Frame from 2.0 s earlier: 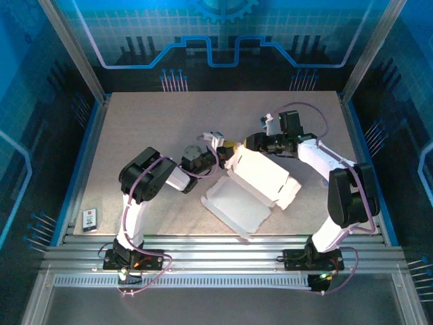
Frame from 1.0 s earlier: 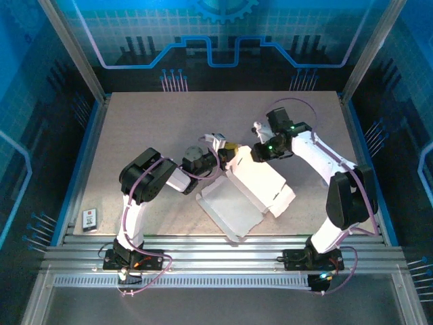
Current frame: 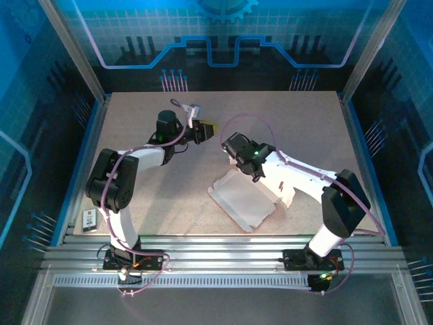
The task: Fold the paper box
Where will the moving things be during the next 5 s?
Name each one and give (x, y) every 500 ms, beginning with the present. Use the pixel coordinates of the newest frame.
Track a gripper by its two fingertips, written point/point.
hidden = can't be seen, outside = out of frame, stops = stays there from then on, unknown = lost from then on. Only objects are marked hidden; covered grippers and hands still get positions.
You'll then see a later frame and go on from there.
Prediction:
pink and white paper box: (252, 189) (251, 188) (251, 188) (251, 188) (250, 188) (250, 188) (250, 188) (250, 188) (256, 183) (263, 177) (266, 175)
robot's left gripper: (214, 125)/(217, 127) (224, 138)/(226, 140) (234, 141)/(236, 143) (232, 136)/(234, 139) (235, 140)/(237, 143) (235, 141)/(238, 145) (233, 147)/(234, 148) stops
robot's right gripper: (254, 154)/(255, 154) (255, 154)/(255, 153) (255, 154)/(255, 153) (254, 154)/(255, 153) (254, 154)/(255, 153) (254, 154)/(254, 153) (254, 154)/(254, 153) (252, 157)/(254, 153) (250, 163)/(260, 155) (256, 202)/(260, 201) (259, 212)/(260, 212)

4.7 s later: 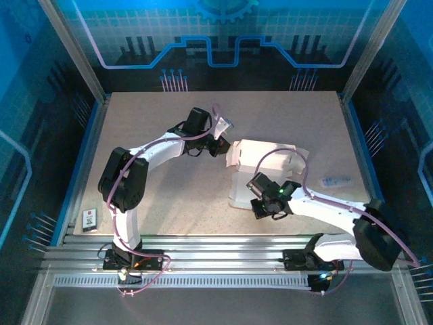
pink and white paper box: (266, 175) (266, 175) (266, 175) (265, 176) (258, 181) (256, 187) (259, 188) (258, 188) (255, 188) (252, 188) (250, 189)
robot's left gripper: (230, 147)/(230, 147) (233, 149)/(233, 149) (235, 152)/(235, 152) (234, 152)/(234, 152) (234, 150)/(234, 150) (233, 154)/(233, 154) (232, 154)/(232, 154) (232, 154)/(232, 154) (230, 157)/(230, 157) (227, 160)/(227, 160) (226, 161)/(226, 161)
robot's right gripper: (259, 209)/(261, 208) (259, 212)/(260, 212) (258, 212)/(259, 212) (256, 212)/(257, 212) (236, 210)/(237, 210) (229, 207)/(229, 206) (235, 197)/(235, 197) (255, 216)/(256, 216) (249, 213)/(249, 213) (247, 213)/(247, 213) (245, 214)/(245, 214)

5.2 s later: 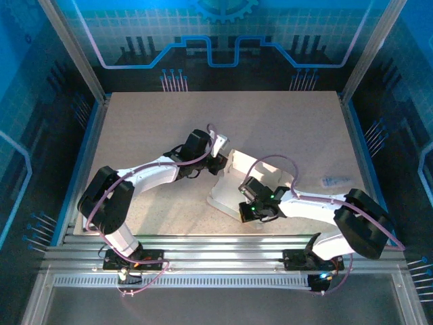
robot's right gripper: (244, 214)/(244, 214) (241, 213)/(241, 213) (237, 208)/(238, 208) (237, 176)/(238, 176) (238, 144)/(243, 144) (235, 143)/(245, 144) (229, 142)/(243, 143) (227, 141)/(242, 142) (227, 141)/(241, 142) (226, 140)/(240, 140) (227, 146)/(238, 146)

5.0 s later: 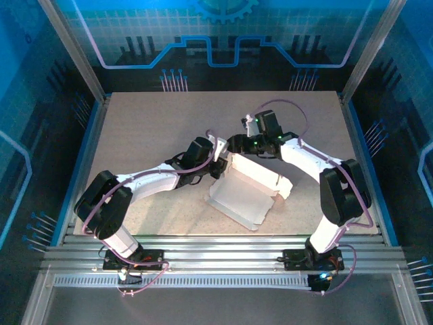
robot's left gripper: (225, 163)/(225, 163) (225, 163)/(226, 163) (226, 163)/(226, 163) (222, 165)/(226, 168) (210, 166)/(216, 169) (218, 166)/(223, 170) (226, 165)/(231, 170) (219, 162)/(224, 167) (218, 160)/(224, 165) (226, 162)/(231, 167) (233, 161)/(235, 164)

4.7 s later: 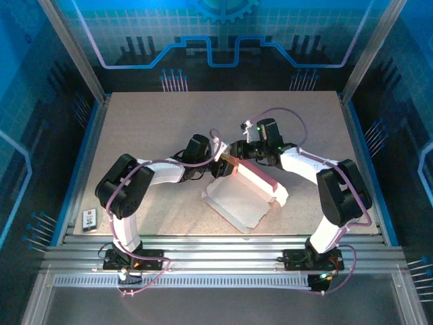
pink and white paper box: (244, 192) (244, 192) (246, 192) (245, 191) (238, 187) (231, 184) (229, 184) (227, 184) stops
robot's left gripper: (230, 162)/(234, 167) (234, 161)/(236, 162) (236, 160)/(236, 160) (235, 158)/(236, 159) (226, 156)/(226, 156) (209, 158)/(210, 159) (193, 159)/(204, 161) (183, 158)/(207, 162) (185, 174)/(206, 176) (190, 189)/(210, 188) (192, 197)/(212, 194)
robot's right gripper: (229, 150)/(231, 150) (231, 149)/(233, 149) (232, 147)/(235, 147) (233, 147)/(236, 147) (234, 140)/(240, 143) (252, 137)/(259, 141) (261, 146)/(270, 148) (265, 153)/(274, 154) (264, 163)/(273, 164) (261, 166)/(271, 167) (260, 169)/(267, 169)

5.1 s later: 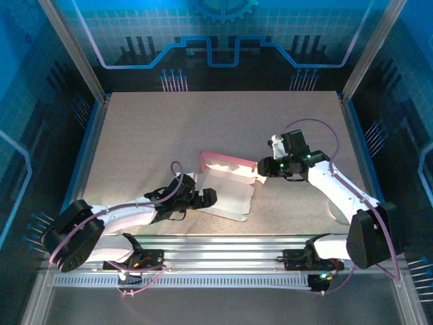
robot's left gripper: (194, 199)/(214, 196) (197, 199)/(217, 195) (200, 200)/(220, 197) (203, 200)/(224, 198) (203, 200)/(224, 198) (203, 200)/(224, 198) (203, 200)/(224, 198) (203, 200)/(225, 198) (207, 201)/(227, 198) (202, 173)/(221, 170) (192, 159)/(210, 154)
robot's right gripper: (259, 169)/(266, 169) (258, 172)/(261, 172) (256, 167)/(258, 167) (257, 161)/(258, 161) (257, 165)/(262, 163) (261, 170)/(264, 169) (260, 169)/(261, 169) (256, 170)/(257, 170) (248, 168)/(249, 168) (237, 166)/(240, 165) (235, 167)/(239, 166)

